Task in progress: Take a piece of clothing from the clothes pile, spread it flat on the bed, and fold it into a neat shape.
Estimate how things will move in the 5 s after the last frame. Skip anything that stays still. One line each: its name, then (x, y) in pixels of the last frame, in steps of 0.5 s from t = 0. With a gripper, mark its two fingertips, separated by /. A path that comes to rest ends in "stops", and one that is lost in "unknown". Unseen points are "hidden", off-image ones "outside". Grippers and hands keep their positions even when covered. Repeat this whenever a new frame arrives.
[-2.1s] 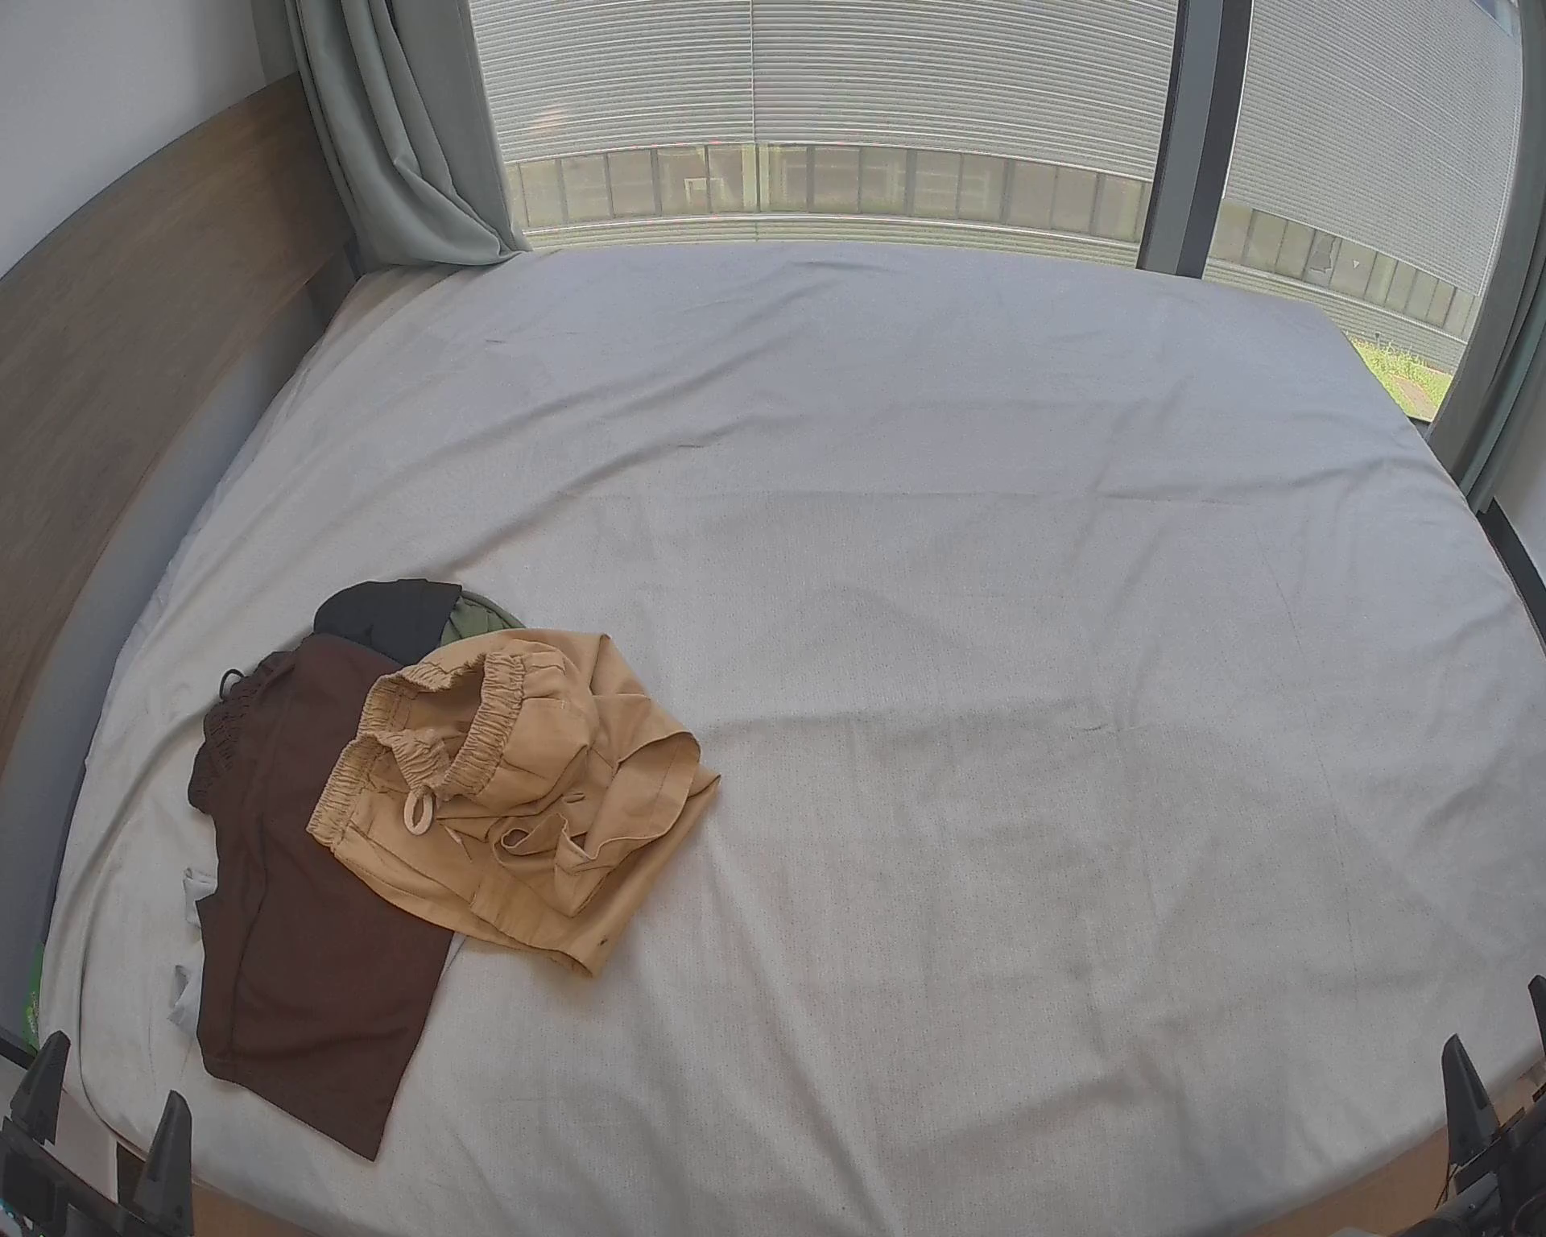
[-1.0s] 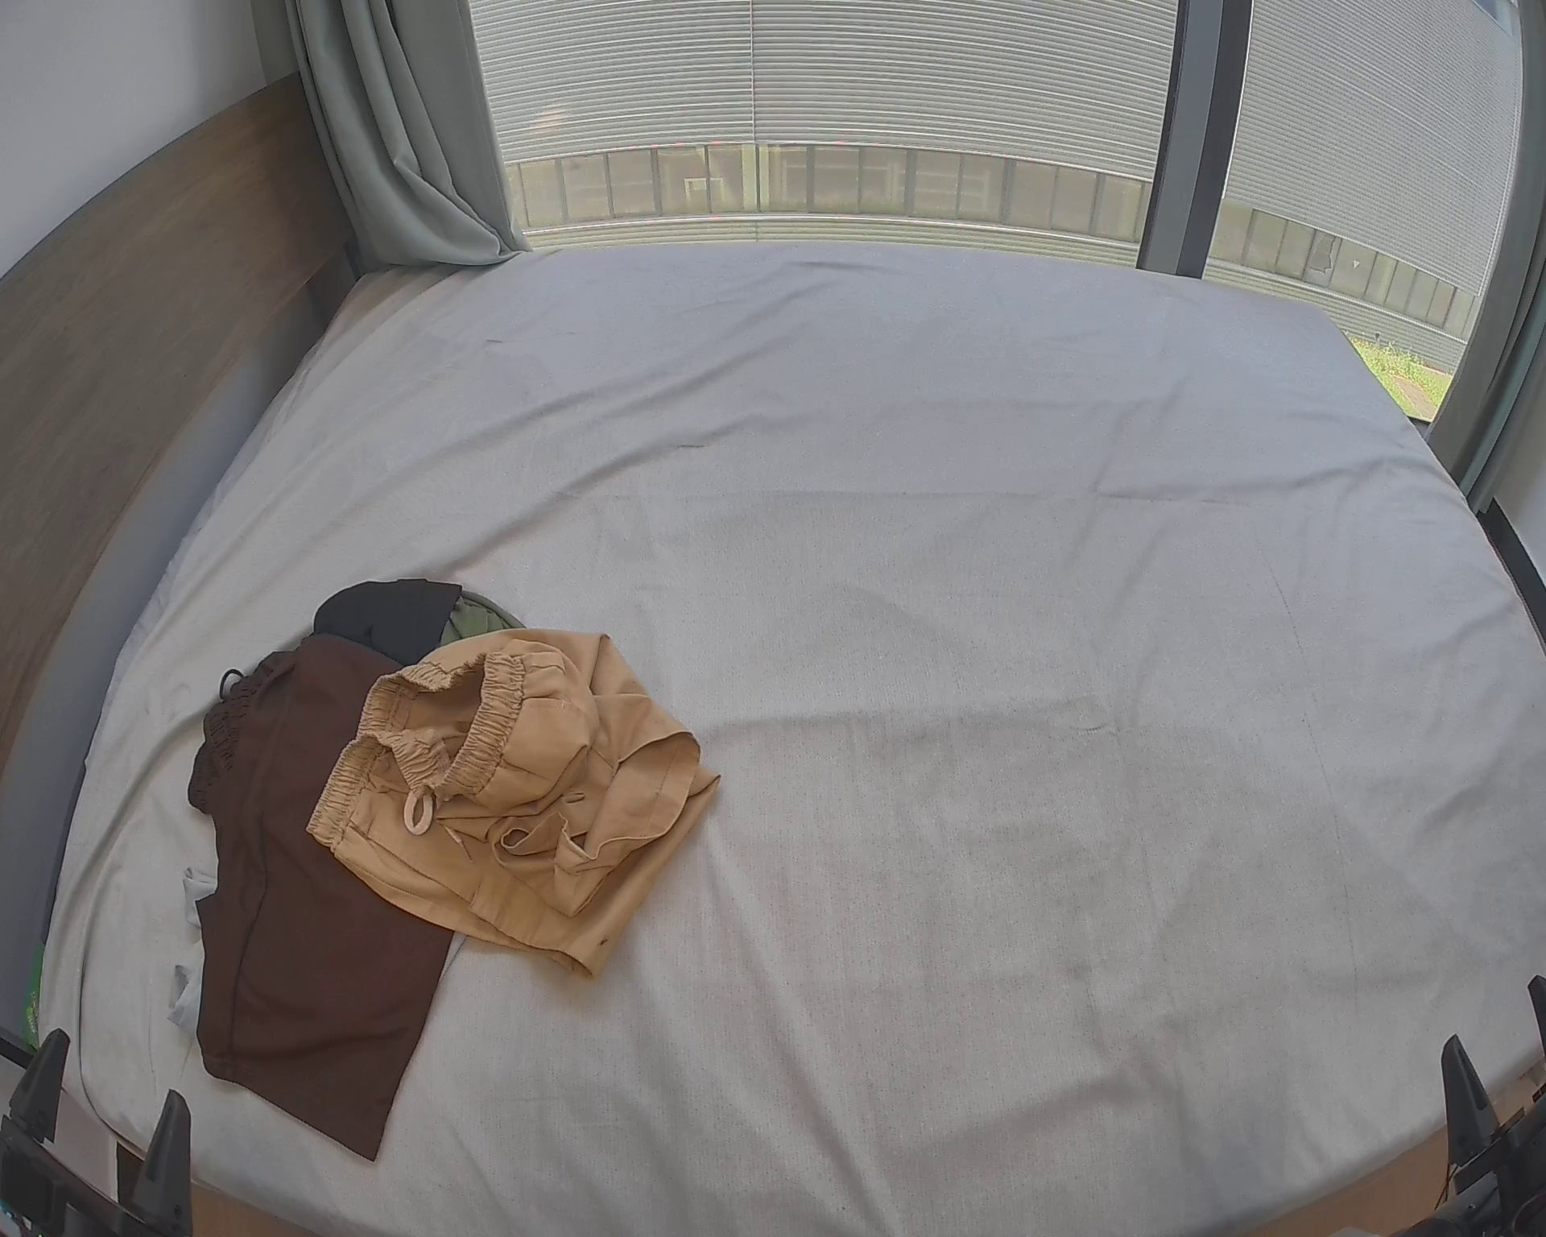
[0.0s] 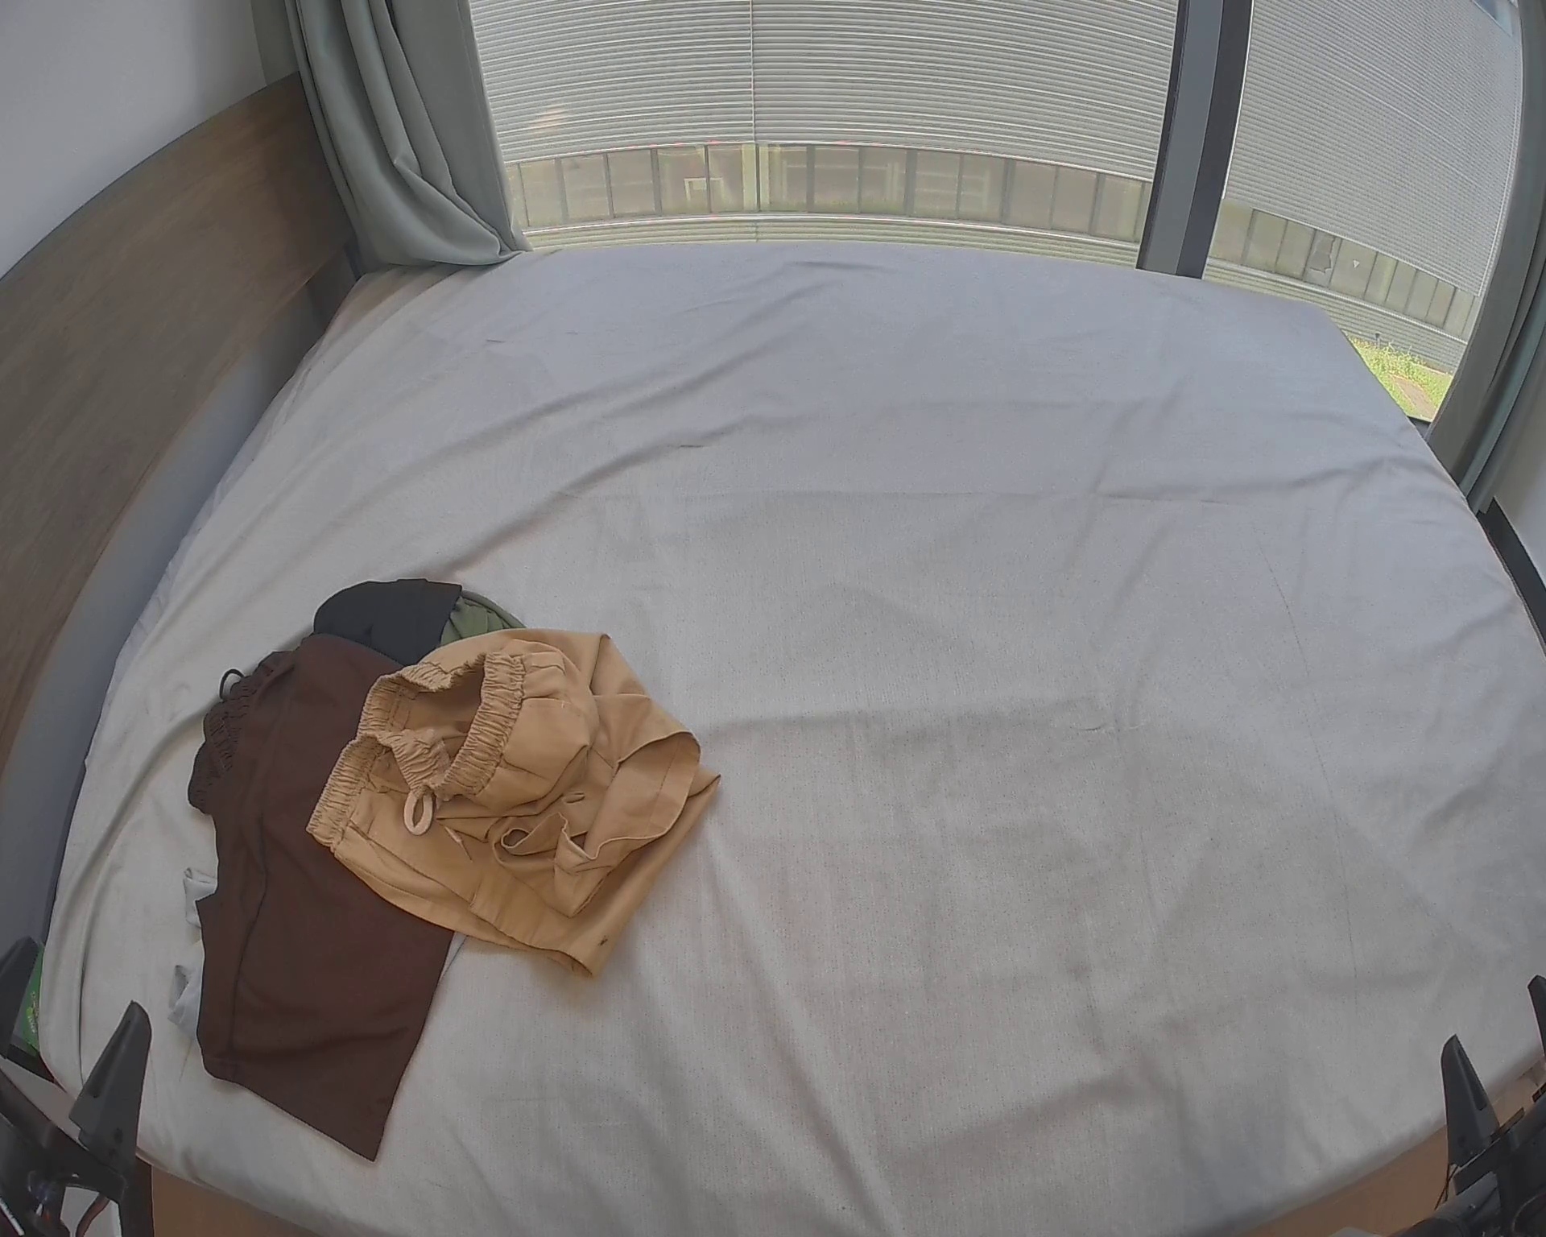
robot's left gripper: (37, 943)/(139, 1008) (70, 896)/(174, 954) (116, 873)/(220, 925) (199, 827)/(301, 866) (286, 763)/(385, 772) (357, 735)/(453, 732) (408, 716)/(500, 708) (429, 709)/(518, 698) (464, 692)/(550, 679) (507, 696)/(591, 679) (526, 694)/(607, 673)

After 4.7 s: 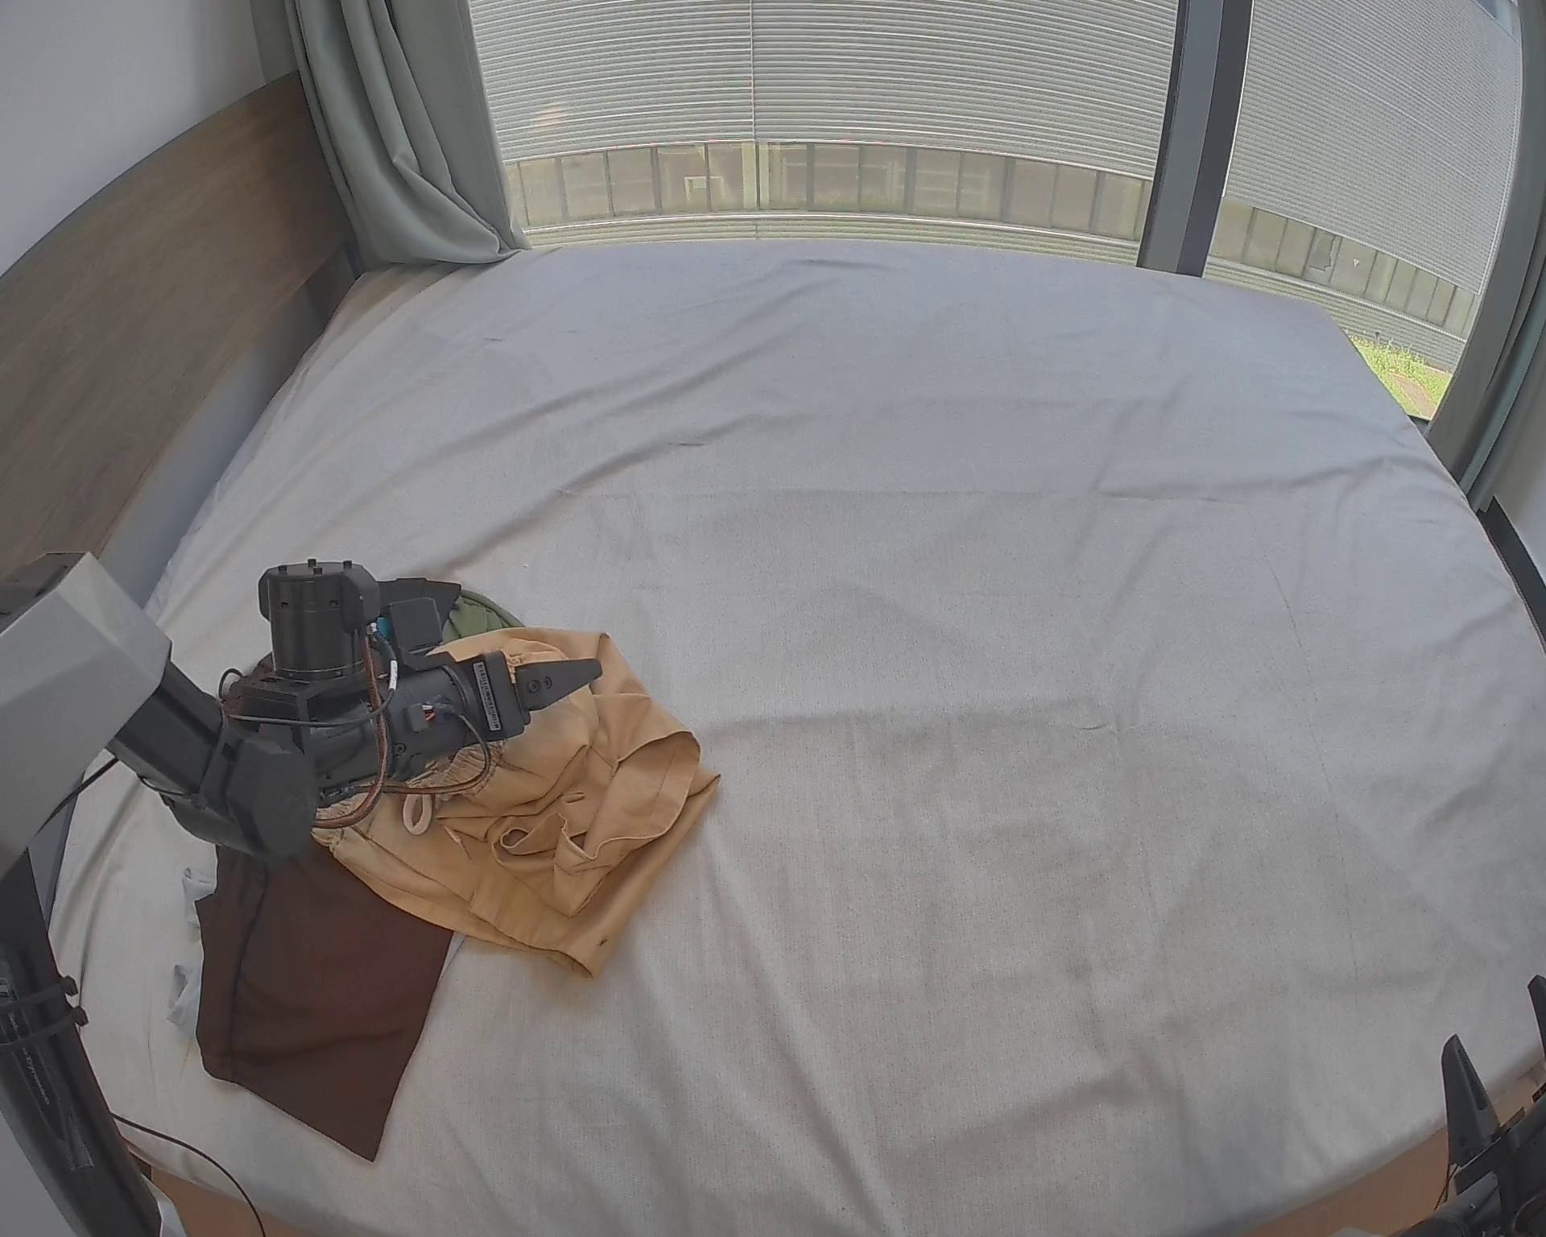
tan drawstring shorts: (517, 792) (517, 792) (520, 791) (523, 789) (526, 789) (529, 792) (532, 796) (536, 799) (544, 796) (553, 792) (589, 791)
robot's left gripper: (515, 691)/(598, 672) (548, 693)/(584, 684) (543, 718)/(548, 717) (501, 736)/(506, 735) (484, 737)/(488, 736) (470, 762)/(475, 761) (469, 782)/(474, 781) (479, 755)/(483, 751) (490, 693)/(494, 688) (520, 648)/(524, 642) (622, 616)/(627, 610)

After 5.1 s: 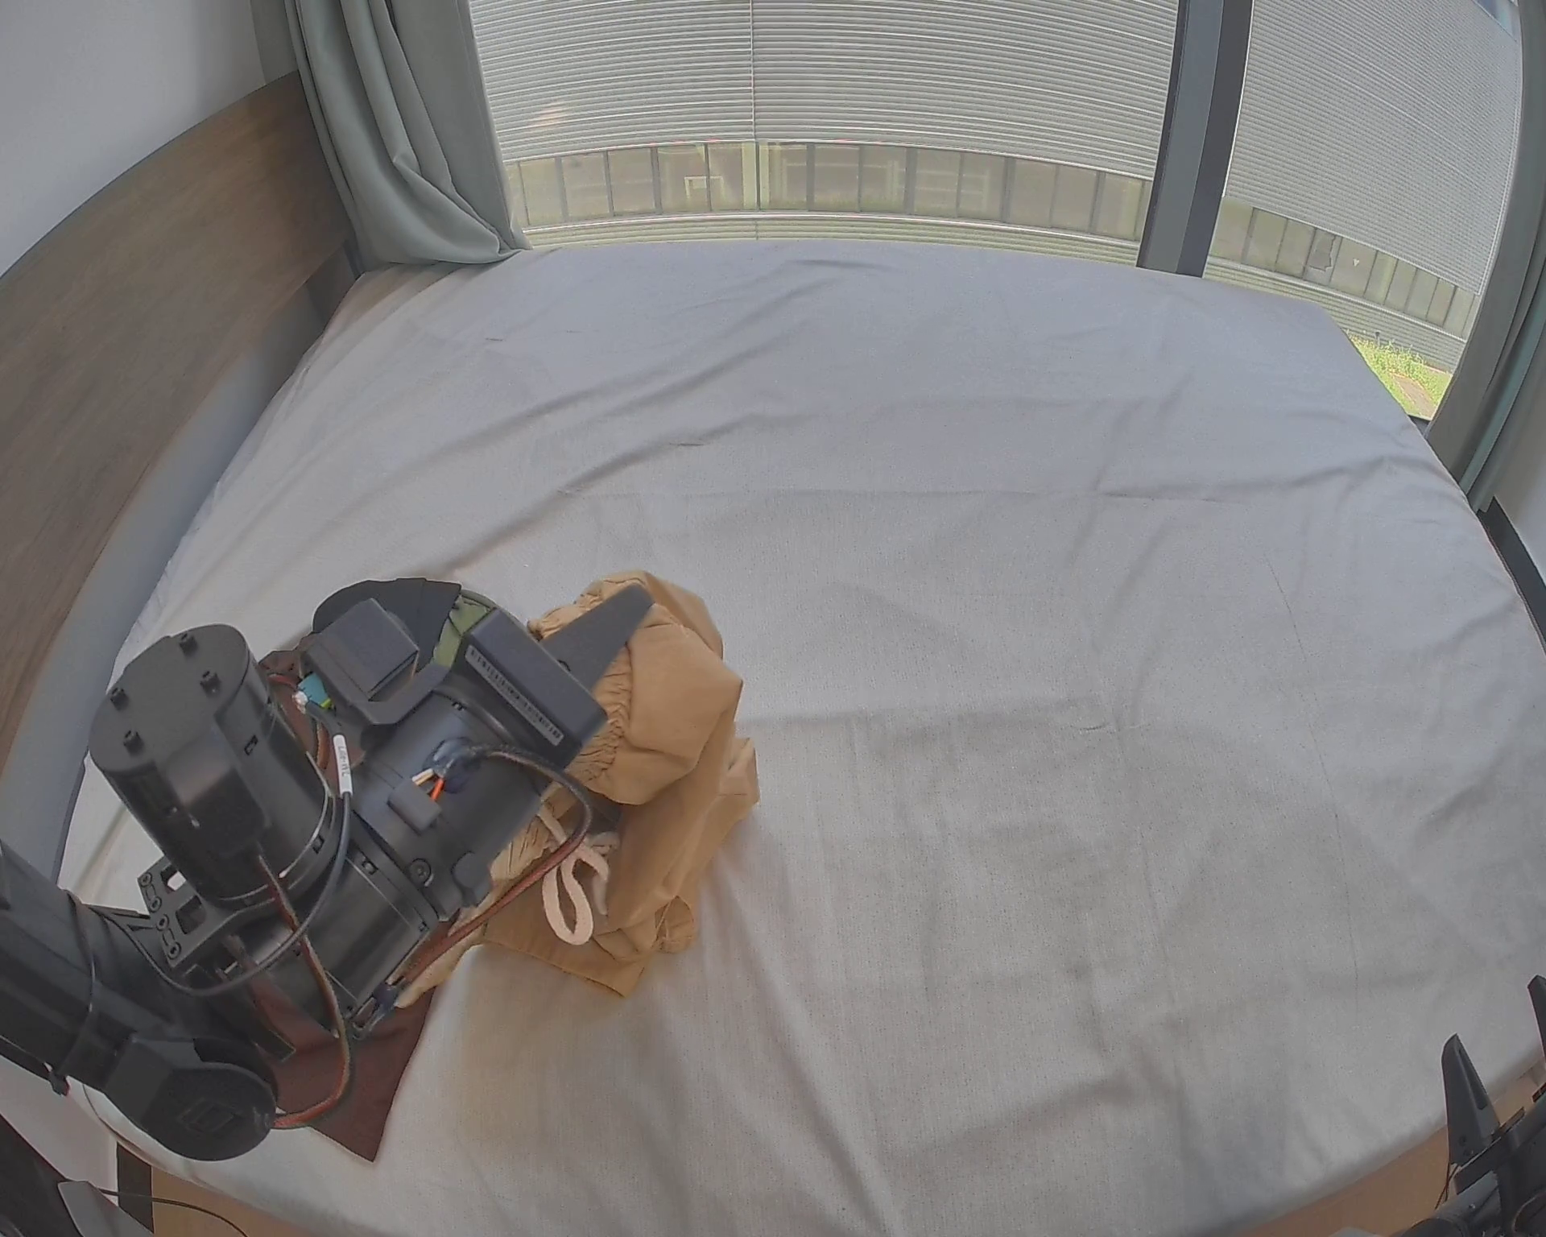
tan drawstring shorts: (597, 790) (703, 829) (795, 854) (887, 880) (978, 906) (1164, 824) (1085, 850) (999, 883) (962, 894) (946, 898) (915, 904)
robot's left gripper: (637, 607)/(642, 601) (766, 602)/(773, 595) (910, 676)/(918, 671) (1081, 741)/(1090, 738) (1211, 720)/(1221, 717) (1374, 423)/(1383, 414) (1143, 595)/(1152, 588) (926, 710)/(933, 707) (853, 752)/(860, 751) (770, 762)/(776, 765) (660, 789)/(665, 795)

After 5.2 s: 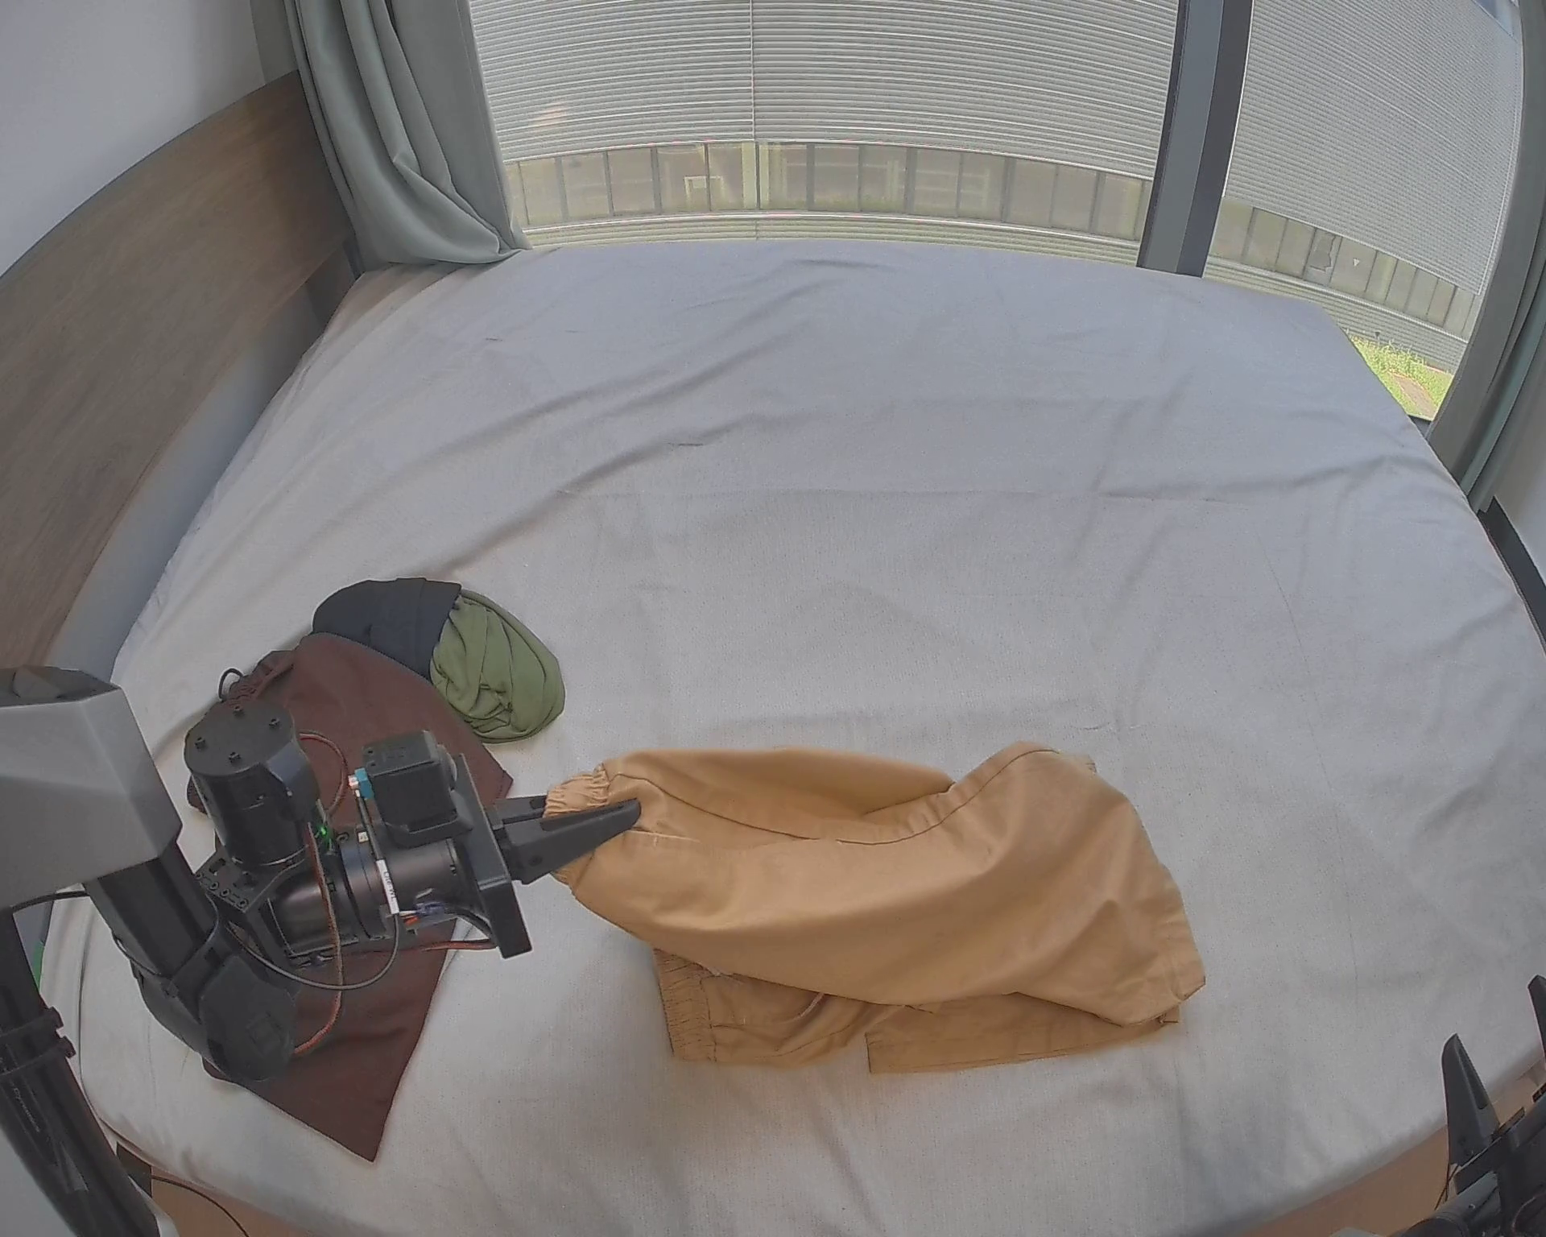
tan drawstring shorts: (899, 906) (879, 913) (867, 911) stops
robot's left gripper: (630, 805)/(635, 811) (586, 843)/(590, 850) (550, 814)/(554, 820) (570, 819)/(574, 824) stops
robot's right gripper: (1454, 1037)/(1534, 980) (1453, 1038)/(1535, 979) (1452, 1039)/(1534, 979) (1477, 1018)/outside (1522, 940)/outside (1486, 899)/outside (1414, 868)/(1485, 828) (1337, 856)/(1406, 809) (1259, 820)/(1327, 781) (1203, 803)/(1258, 797) (1157, 804)/(1210, 812)

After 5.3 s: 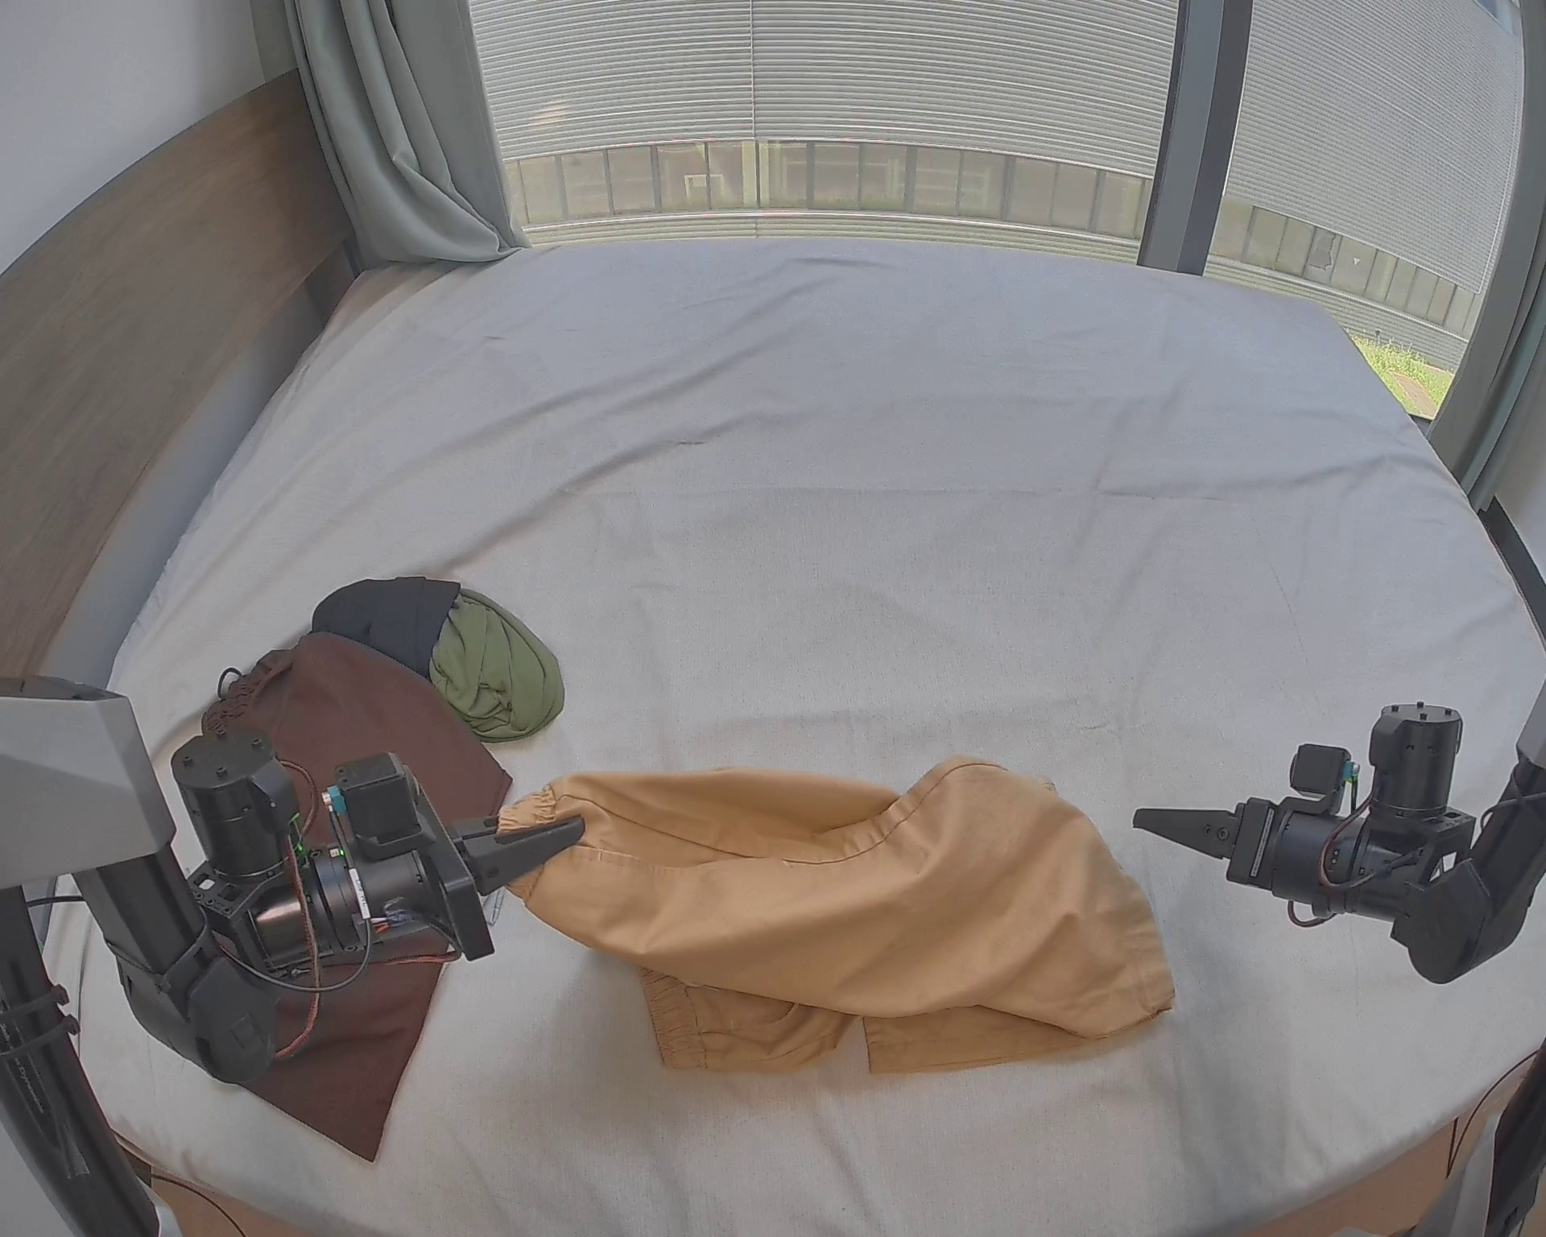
tan drawstring shorts: (860, 911) (860, 911) (860, 911) (858, 908) (858, 908) (858, 908) (855, 906) (835, 912) (827, 918) stops
robot's left gripper: (577, 822)/(581, 827) (577, 823)/(581, 828) (575, 820)/(580, 825) (573, 812)/(577, 817) (572, 810)/(576, 815) (572, 810)/(576, 815) (569, 795)/(573, 800) (549, 771)/(553, 774) (531, 784)/(535, 787) (533, 796)/(536, 799) (537, 795)/(542, 798)
robot's right gripper: (1138, 814)/(1190, 831) (1112, 838)/(1163, 862) (1087, 858)/(1137, 887) (1073, 857)/(1121, 880) (1096, 854)/(1134, 879) (1086, 861)/(1125, 886) (1101, 891)/(1103, 892) (1078, 999)/(1080, 999) (1066, 1067)/(1069, 1067) (1041, 1063)/(1087, 1043) (1055, 944)/(1102, 938)

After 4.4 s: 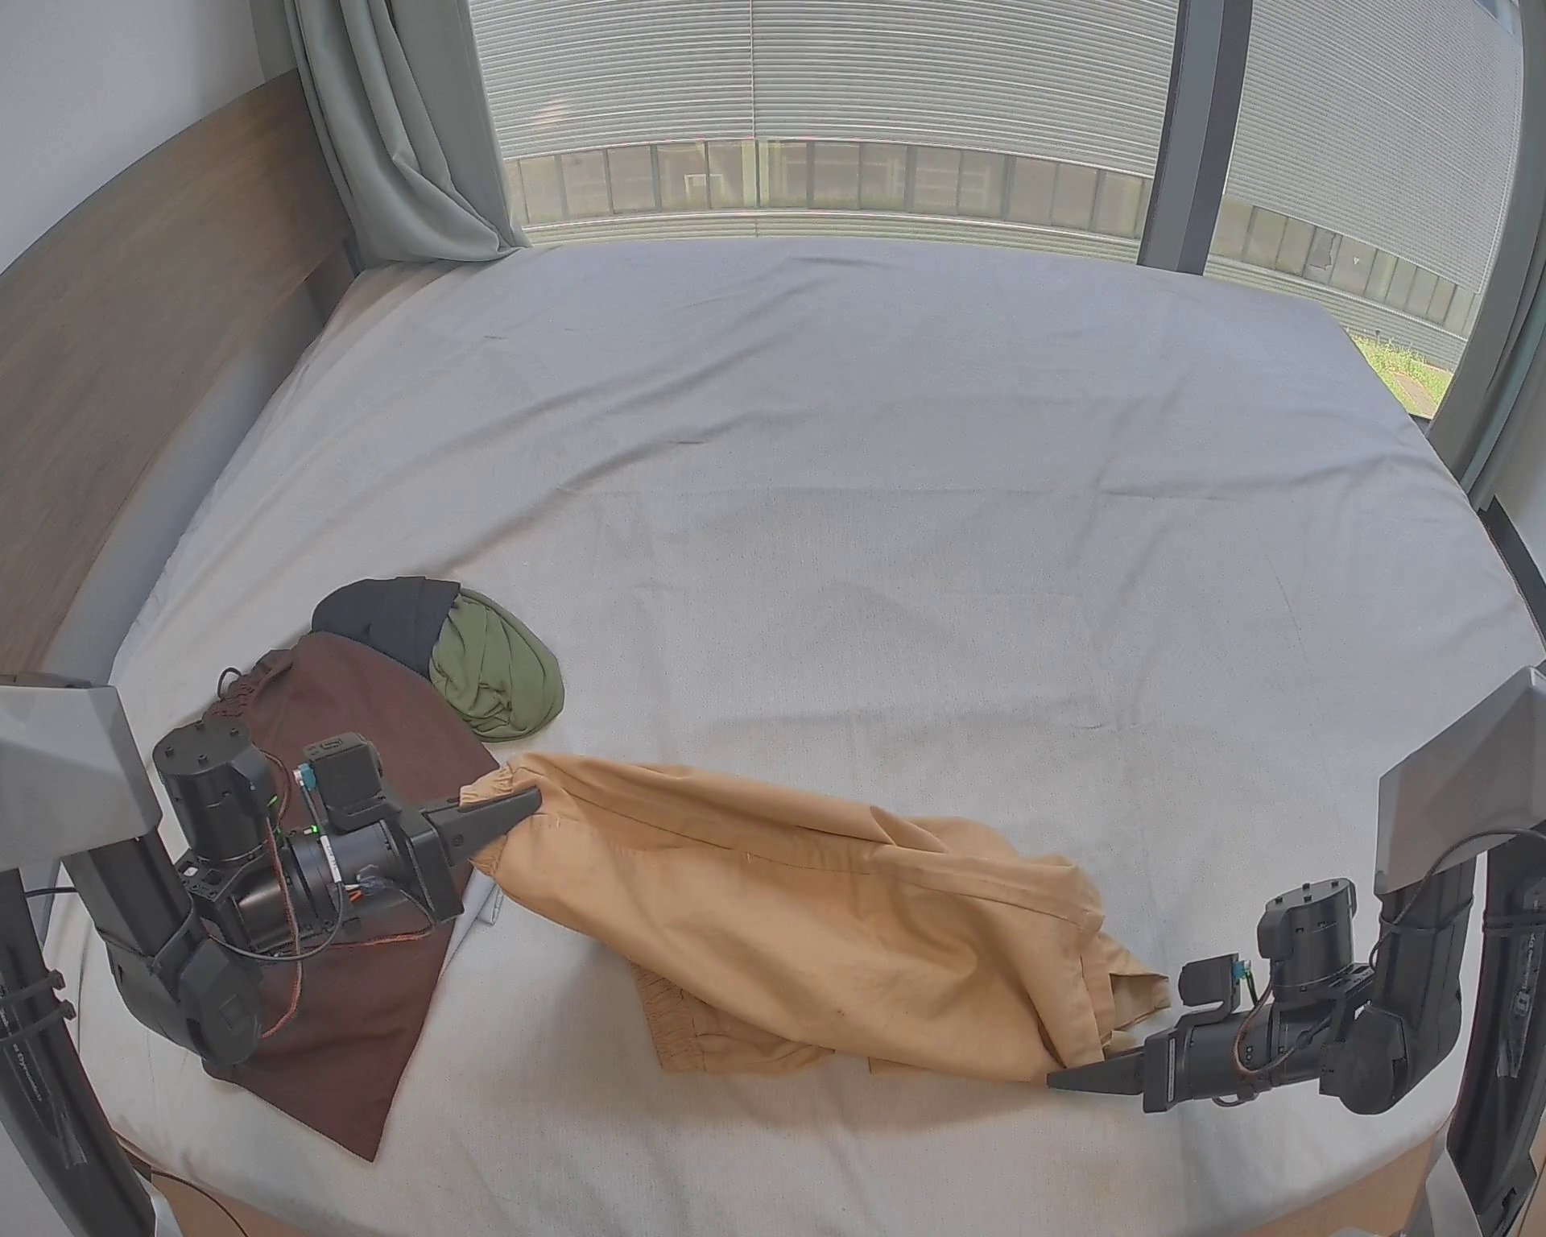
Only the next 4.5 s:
robot's right gripper: (1050, 1075)/(1079, 1065) (1051, 966)/(1099, 957) (1049, 909)/(1093, 912) (1050, 895)/(1089, 903) (1072, 893)/(1097, 895) (1046, 920)/(1076, 916) (1021, 934)/(1055, 928) (996, 940)/(1031, 930) (1011, 932)/(1042, 921) (1021, 928)/(1050, 916)

